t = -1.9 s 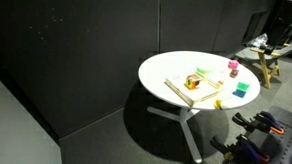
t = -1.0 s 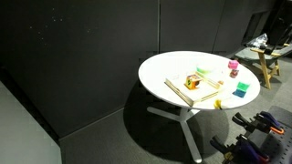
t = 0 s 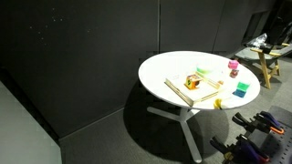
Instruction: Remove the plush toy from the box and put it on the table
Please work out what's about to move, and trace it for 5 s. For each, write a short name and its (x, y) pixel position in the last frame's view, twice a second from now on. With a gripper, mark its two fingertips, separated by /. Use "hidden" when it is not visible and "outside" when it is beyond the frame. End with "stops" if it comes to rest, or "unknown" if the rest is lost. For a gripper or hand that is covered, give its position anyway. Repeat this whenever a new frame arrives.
gripper: (278, 46)/(266, 54) (271, 43)/(259, 49) (257, 44)/(245, 48) (245, 44)/(232, 48) (234, 39)/(221, 42) (227, 37)/(212, 40) (222, 42)/(208, 45) (219, 49)/(205, 52) (218, 50)/(205, 53) (218, 51)/(205, 54) (215, 57)/(202, 60)

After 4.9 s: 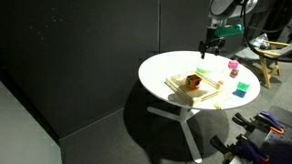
colorful plush number cube: (193, 82) (193, 82) (193, 82) (193, 82) (193, 82) (193, 82) (194, 82) (194, 82) (199, 76) (205, 69) (214, 64)
gripper: (216, 56)/(203, 59) (211, 61)/(199, 64) (207, 65)/(195, 69) (203, 70)/(192, 73) (202, 74)/(191, 77) (201, 76)/(191, 79) (201, 78)/(191, 81) (199, 79)/(193, 81) (201, 74)/(196, 75) (209, 67)/(203, 68) (219, 61)/(213, 62)

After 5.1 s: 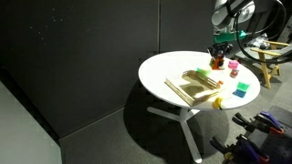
colorful plush number cube: (217, 63) (229, 62) (235, 62) (234, 65) (231, 69) (231, 74) (231, 79) (231, 83) stops
gripper: (222, 61)/(216, 62) (234, 59)/(227, 60) (240, 59)/(234, 60) (239, 63)/(233, 63) (235, 67)/(229, 68) (235, 69)/(227, 69) (238, 67)/(224, 68) (235, 64)/(221, 65) (230, 60)/(217, 62) (230, 57)/(218, 61) (234, 56)/(223, 60)

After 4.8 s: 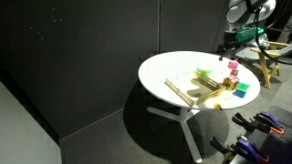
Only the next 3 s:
gripper: (232, 56)/(221, 60) (235, 56)/(224, 61) (235, 61)/(224, 66) (237, 61)/(227, 67) (245, 54)/(233, 59) (254, 50)/(240, 55) (255, 50)/(241, 56)

